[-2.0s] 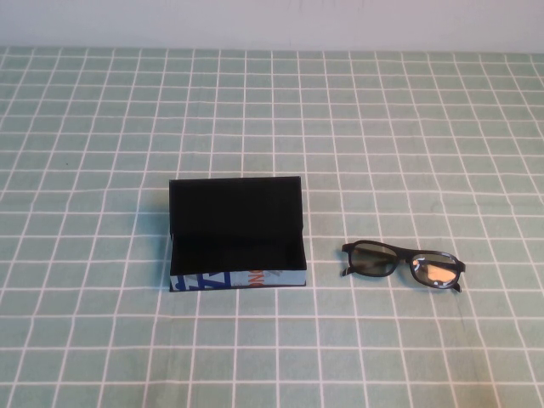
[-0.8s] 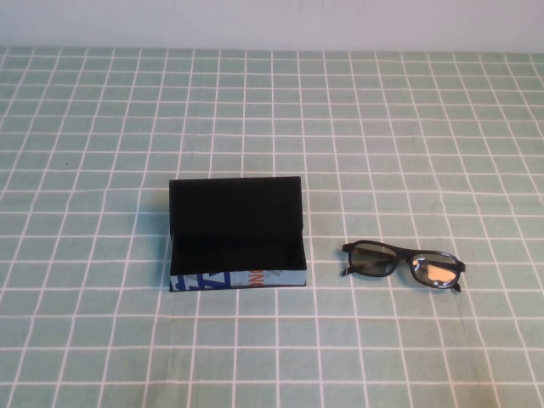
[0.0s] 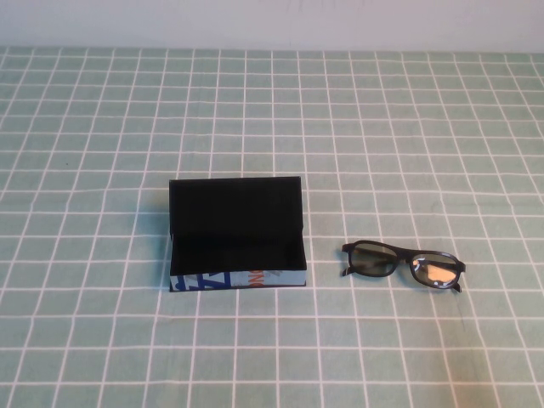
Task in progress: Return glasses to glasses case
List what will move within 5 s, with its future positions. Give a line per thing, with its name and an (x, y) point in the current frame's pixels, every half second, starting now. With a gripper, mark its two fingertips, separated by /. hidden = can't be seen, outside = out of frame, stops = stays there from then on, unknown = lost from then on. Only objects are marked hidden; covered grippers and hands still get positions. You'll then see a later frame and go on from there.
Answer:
black sunglasses: (404, 264) (404, 264) (404, 264) (404, 264) (404, 264) (404, 264) (404, 264) (405, 258) (396, 224) (277, 177) (239, 240)
robot's right gripper: outside outside outside outside (532, 218)/(532, 218) (423, 237)/(425, 233) (402, 253)/(413, 230) (402, 262)/(406, 255) (395, 221)/(395, 220) (250, 168)/(251, 167) (238, 238)/(238, 237)

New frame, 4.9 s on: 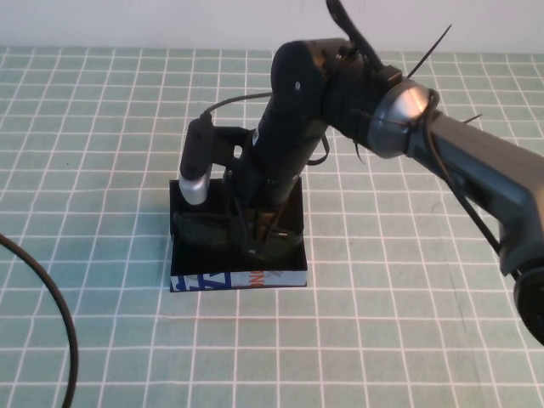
black sunglasses: (239, 237) (239, 253) (240, 262) (241, 264) (243, 260) (244, 254) hidden hidden hidden hidden hidden
black glasses case: (237, 234) (237, 234) (239, 242) (240, 243) (242, 238) (249, 234) (242, 247) (238, 250) (239, 256) (237, 248) (237, 248)
robot's left gripper: outside outside (40, 258)/(40, 258) (155, 283)/(155, 283) (205, 286)/(205, 286) (216, 270)/(216, 270) (217, 269)/(217, 269) (225, 260)/(225, 260) (11, 261)/(11, 261) outside outside
robot's right gripper: (236, 236)/(236, 235) (237, 245)/(238, 235) (211, 181)/(211, 180) (272, 115)/(272, 115) (271, 165)/(271, 165) (255, 191)/(255, 191) (207, 221)/(207, 221) (219, 219)/(219, 219) (297, 47)/(297, 47) outside (534, 212)/(534, 212)

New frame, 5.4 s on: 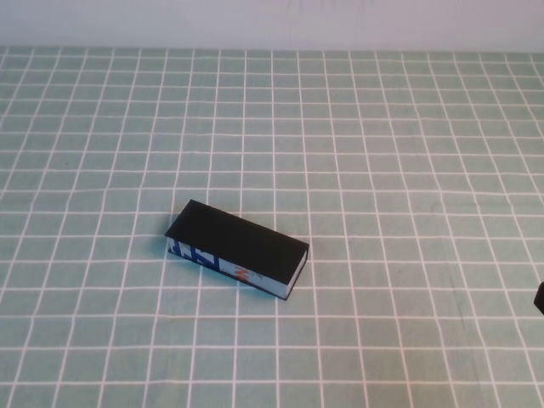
robot's left gripper: outside outside outside (4, 330)/(4, 330) outside outside (1, 386)/(1, 386) outside stops
robot's right gripper: outside (539, 308)/(539, 308) (527, 332)/(527, 332) (522, 344)/(522, 344) (522, 344)/(522, 344) (522, 344)/(522, 344) (522, 344)/(522, 344) (522, 344)/(522, 344) (522, 344)/(522, 344) outside outside

